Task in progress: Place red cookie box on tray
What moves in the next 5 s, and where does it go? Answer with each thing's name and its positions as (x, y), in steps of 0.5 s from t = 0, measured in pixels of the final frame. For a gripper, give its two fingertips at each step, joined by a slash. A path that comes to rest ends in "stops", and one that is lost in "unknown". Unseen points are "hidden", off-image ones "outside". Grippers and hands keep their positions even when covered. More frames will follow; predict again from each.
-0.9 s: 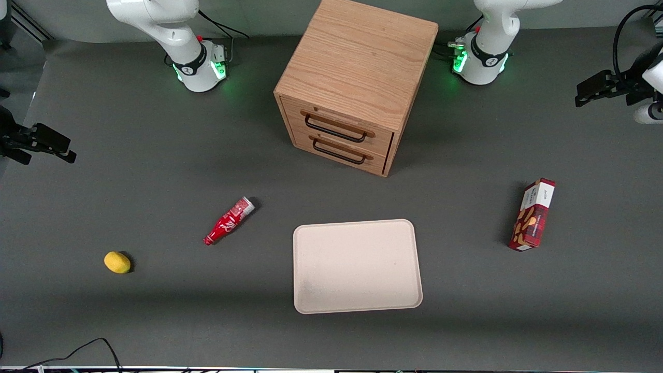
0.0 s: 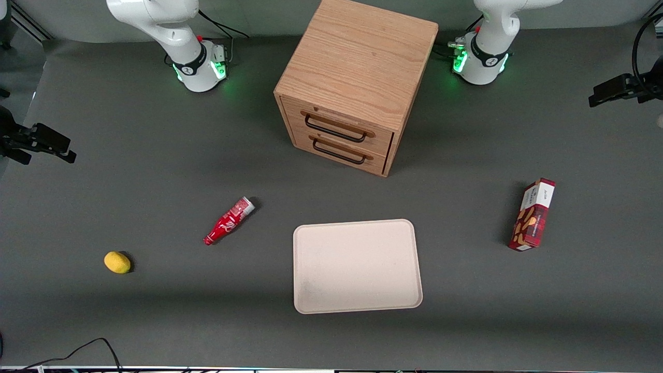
red cookie box: (532, 214) (532, 214) (532, 214) (532, 214) (532, 214) (532, 214) (531, 214) (536, 214) (560, 204) (561, 188) (489, 208)
gripper: (591, 103)/(637, 99) (591, 111)/(637, 108) (615, 120)/outside (593, 171)/(633, 182) (538, 201)/(566, 212) (523, 205)/(550, 215) (529, 211)/(537, 214) (531, 211)/(538, 214) (561, 203)/(568, 206) (565, 179)/(574, 181) (479, 205)/(488, 205)

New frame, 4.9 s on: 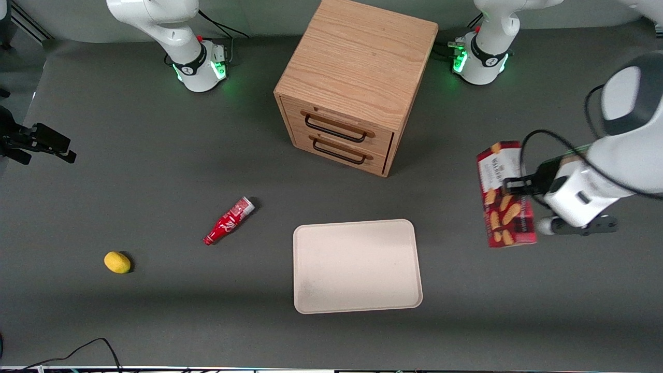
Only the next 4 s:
red cookie box: (507, 195) (446, 237) (426, 249) (410, 258) stops
gripper: (501, 192)/(510, 192) (439, 236)/(447, 235) (410, 253)/(417, 252) (405, 254)/(412, 254) (402, 255)/(425, 254) (421, 251)/(454, 246) (498, 207)/(536, 199) (597, 127)/(645, 124) (590, 101)/(636, 99)

